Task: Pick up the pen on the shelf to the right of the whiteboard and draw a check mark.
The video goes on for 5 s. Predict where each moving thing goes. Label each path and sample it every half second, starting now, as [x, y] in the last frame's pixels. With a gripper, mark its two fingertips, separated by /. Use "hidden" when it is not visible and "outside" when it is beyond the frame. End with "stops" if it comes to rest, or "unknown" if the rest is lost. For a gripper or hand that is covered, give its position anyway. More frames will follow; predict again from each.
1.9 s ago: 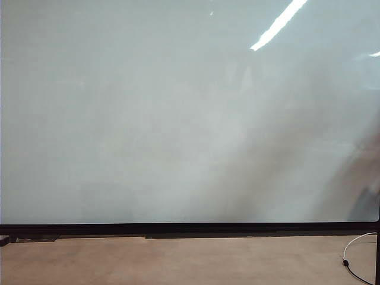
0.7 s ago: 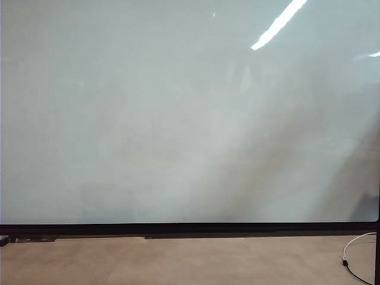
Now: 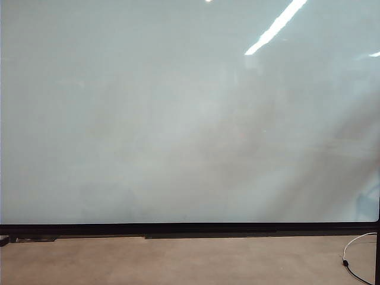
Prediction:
white marker pen: hidden hidden [312, 55] [281, 77] [245, 95] [225, 97] [225, 97] [224, 101] [238, 116] [239, 118] [244, 125]
robot's right gripper: outside outside [351, 44]/[355, 44] [305, 68]/[308, 69] [262, 96]/[264, 96] [236, 99]/[238, 99] [240, 96]/[242, 96] [240, 99]/[243, 99] [251, 114]/[254, 114] [255, 116]/[258, 116] [260, 125]/[264, 125]

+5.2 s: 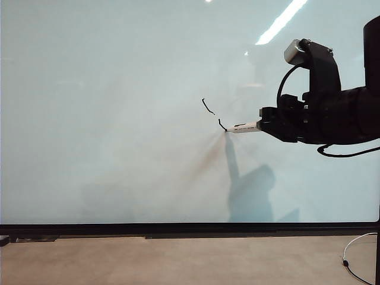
white marker pen: [246, 128] [246, 127] [251, 120] [262, 111] [271, 101] [283, 88] [295, 77] [300, 74] [313, 69] [331, 61] [343, 67]
robot's right gripper: [261, 126]/[264, 126] [261, 125]/[264, 126] [264, 119]/[268, 119] [281, 107]/[284, 107] [289, 95]/[292, 95] [303, 80]/[307, 80] [316, 66]/[320, 66] [316, 65]/[320, 65] [335, 56]/[339, 56] [355, 48]/[359, 48] [371, 53]/[375, 53]

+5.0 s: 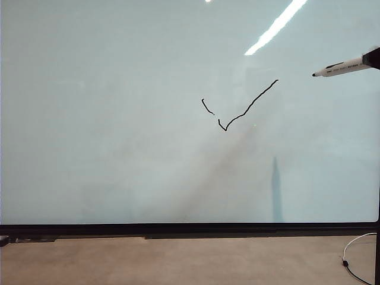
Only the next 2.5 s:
white marker pen: [344, 68] [359, 72] [375, 76] hidden hidden hidden
robot's right gripper: [371, 53]/[375, 53] outside outside outside outside outside

